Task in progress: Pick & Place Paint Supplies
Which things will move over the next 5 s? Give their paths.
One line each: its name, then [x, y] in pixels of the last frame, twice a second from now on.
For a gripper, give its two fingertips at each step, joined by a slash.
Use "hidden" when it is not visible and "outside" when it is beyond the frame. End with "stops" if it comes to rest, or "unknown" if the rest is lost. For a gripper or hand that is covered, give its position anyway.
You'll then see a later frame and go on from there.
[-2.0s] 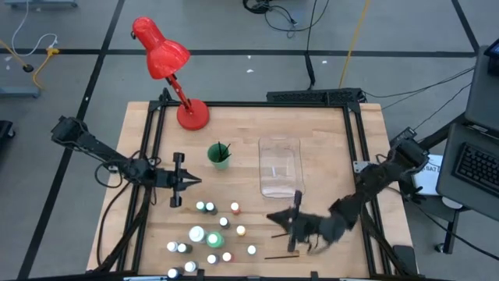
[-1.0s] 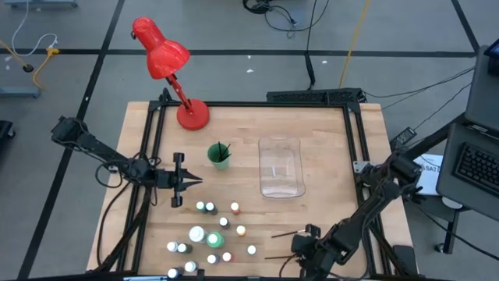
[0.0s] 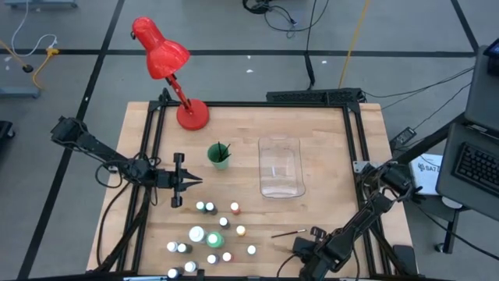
thin dark paintbrush: [292, 252] [290, 247] [263, 224] [235, 201] [223, 194] [215, 191] [210, 190] [205, 189] [200, 186] [200, 180] [212, 145]
robot's left gripper: [202, 181]/[202, 183] [202, 181]/[202, 183] [201, 184]/[201, 186] [198, 189]/[198, 191] [195, 189]/[191, 203] [195, 185]/[190, 203] [194, 185]/[190, 202] [193, 193]/[192, 194] [196, 188]/[196, 188] [196, 181]/[196, 181] [213, 143]/[213, 143]
robot's right gripper: [309, 245]/[309, 243] [312, 256]/[312, 256] [279, 221]/[279, 221] [239, 199]/[239, 199] [233, 194]/[233, 194] [221, 191]/[221, 191] [216, 185]/[216, 185] [216, 185]/[216, 185] [225, 195]/[225, 194] [269, 214]/[269, 214] [284, 197]/[284, 197]

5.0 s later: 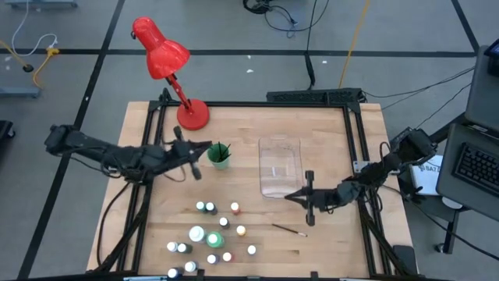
thin dark paintbrush: [212, 145] [216, 148] [221, 151] stops
white-tipped paintbrush: [289, 230] [289, 230] [289, 230] [289, 230] [289, 230] [289, 230] [289, 230] [290, 230] [290, 230] [286, 228] [263, 223]
robot's left gripper: [213, 143]/[213, 143] [227, 147]/[227, 147] [227, 148]/[229, 152] [206, 175]/[206, 179] [202, 171]/[202, 171] [202, 175]/[202, 176] [203, 170]/[203, 171] [203, 170]/[203, 171] [203, 170]/[203, 171] [203, 170]/[203, 171] [203, 175]/[203, 176]
robot's right gripper: [284, 197]/[284, 197] [285, 196]/[285, 196] [285, 196]/[285, 195] [285, 196]/[285, 196] [277, 191]/[277, 191] [291, 222]/[291, 221] [300, 239]/[303, 230] [307, 235]/[310, 228] [312, 229]/[312, 227] [311, 231]/[311, 231] [280, 225]/[280, 225]

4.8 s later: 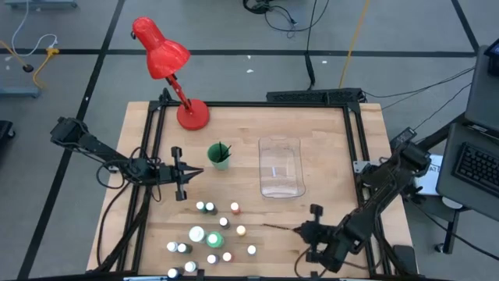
white-tipped paintbrush: [281, 227] [237, 217] [220, 195] [211, 181] [209, 183] [216, 175] [224, 167] [222, 151] hidden hidden [219, 149]
robot's left gripper: [203, 170]/[203, 171] [202, 182]/[202, 183] [199, 182]/[197, 191] [201, 179]/[198, 195] [207, 177]/[205, 194] [206, 186]/[206, 187] [221, 173]/[221, 173] [227, 148]/[227, 148] [231, 141]/[231, 141] [230, 144]/[231, 148] [212, 141]/[214, 150]
robot's right gripper: [294, 230]/[294, 230] [249, 214]/[249, 214] [231, 192]/[231, 192] [225, 181]/[225, 181] [225, 180]/[225, 180] [225, 182]/[225, 182] [246, 188]/[246, 187] [288, 223]/[288, 223] [282, 210]/[282, 210] stops

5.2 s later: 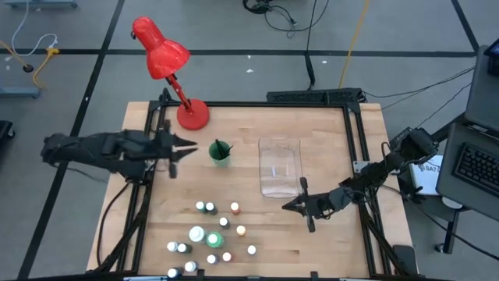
large white paint bottle: [199, 235] [199, 235] [199, 235] [199, 235] [199, 235] [199, 235] [199, 235] [199, 235] [199, 235] [197, 233] [199, 222]
robot's left gripper: [198, 144]/[198, 148] [198, 156]/[198, 157] [202, 160]/[202, 160] [192, 186]/[192, 187] [195, 199]/[195, 199] [199, 221]/[198, 223] [198, 226]/[195, 240] [198, 229]/[193, 245] [201, 228]/[197, 243] [199, 233]/[197, 239] [193, 220]/[191, 227]

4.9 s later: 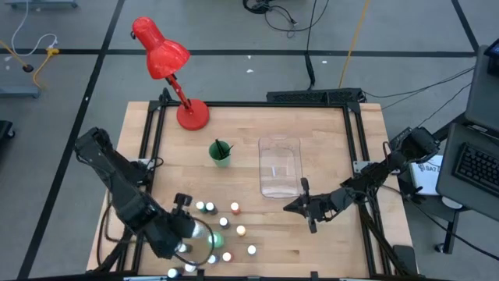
large white paint bottle: [196, 230] [214, 190] [235, 173] [256, 157] [274, 144] stops
robot's left gripper: [194, 224]/[192, 231] [203, 180]/[203, 188] [254, 149]/[255, 155] [268, 135]/[270, 140] [271, 137]/[273, 141] [271, 137]/[274, 145] [261, 128]/[264, 145] [211, 170]/[211, 177] [198, 219]/[198, 219] [213, 232]/[211, 239] [216, 230]/[207, 250]

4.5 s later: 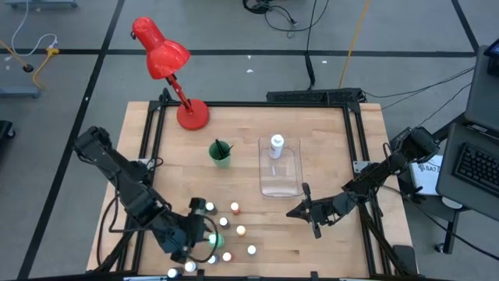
large green paint bottle: [215, 240] [215, 240] [215, 240] [216, 240] [219, 234] [235, 209] [259, 177] [273, 162] [286, 146] stops
robot's left gripper: [213, 232]/[211, 239] [216, 230]/[207, 250] [219, 228]/[212, 246] [218, 234]/[214, 243] [219, 236]/[217, 242] [231, 194]/[231, 201] [272, 167]/[272, 173] [289, 138]/[289, 143] [289, 131]/[290, 135] [289, 135]/[290, 139] [290, 128]/[292, 140]

